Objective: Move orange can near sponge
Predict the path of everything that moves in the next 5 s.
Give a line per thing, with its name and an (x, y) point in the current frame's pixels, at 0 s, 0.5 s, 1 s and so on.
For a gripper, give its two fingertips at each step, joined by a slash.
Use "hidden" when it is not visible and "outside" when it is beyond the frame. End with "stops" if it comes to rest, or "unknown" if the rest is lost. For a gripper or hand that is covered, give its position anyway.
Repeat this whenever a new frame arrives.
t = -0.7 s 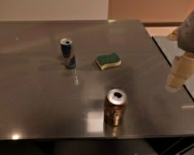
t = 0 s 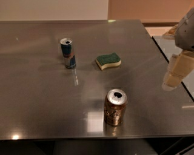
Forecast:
orange can: (115, 107) (115, 107) (115, 107) (115, 107) (115, 107) (115, 107) (115, 107) (115, 106) (114, 104) (116, 93) (118, 79)
robot gripper: (163, 36)/(166, 89) (150, 39)/(157, 91) (136, 41)/(147, 93) (124, 46)/(139, 98) (115, 57)/(136, 109) (110, 64)/(135, 118) (106, 73)/(131, 122) (105, 82)/(125, 120) (106, 89)/(117, 112) (109, 77)/(118, 99) (113, 65)/(118, 82)

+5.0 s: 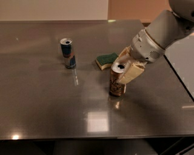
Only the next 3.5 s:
orange can: (118, 79) (120, 73) (123, 66) (124, 62) (122, 61) stops
robot gripper: (113, 65)/(118, 82) (117, 59)/(120, 74) (120, 53)/(121, 67) (123, 48)/(122, 61) (121, 48)/(120, 61) (120, 49)/(120, 61) (122, 45)/(121, 66) (123, 40)/(123, 70)

